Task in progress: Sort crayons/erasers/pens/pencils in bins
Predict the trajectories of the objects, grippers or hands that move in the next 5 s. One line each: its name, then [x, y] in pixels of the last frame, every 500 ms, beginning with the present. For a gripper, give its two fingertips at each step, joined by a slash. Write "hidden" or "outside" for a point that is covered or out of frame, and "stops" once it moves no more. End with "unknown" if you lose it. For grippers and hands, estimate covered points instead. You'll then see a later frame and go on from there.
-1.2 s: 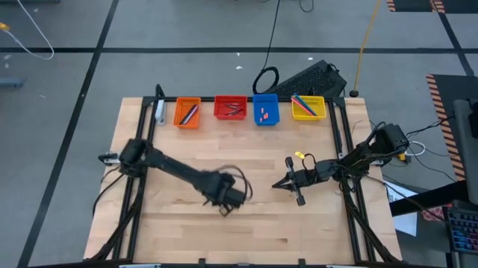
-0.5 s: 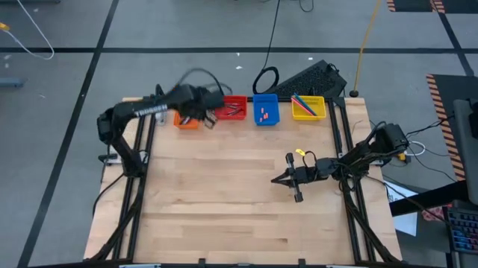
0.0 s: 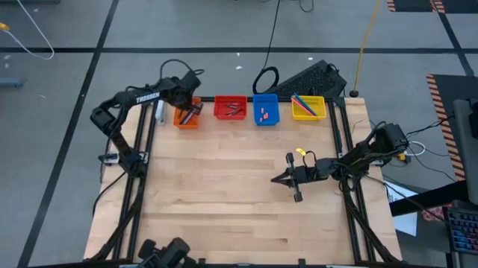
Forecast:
robot's left gripper: [184, 106]/[185, 107] [186, 111]/[187, 111] [185, 115]/[189, 116] [186, 104]/[188, 106] [207, 116]/[208, 116] [216, 138]/[217, 138] [216, 139]/[216, 140] [211, 142]/[211, 142] [196, 141]/[196, 141] [191, 141]/[191, 142] [186, 138]/[186, 139]
robot's right gripper: [271, 180]/[271, 180] [270, 176]/[270, 176] [270, 176]/[270, 176] [270, 177]/[270, 177] [270, 166]/[270, 166] [280, 148]/[280, 148] [294, 136]/[294, 136] [305, 136]/[305, 136] [302, 139]/[302, 139] stops

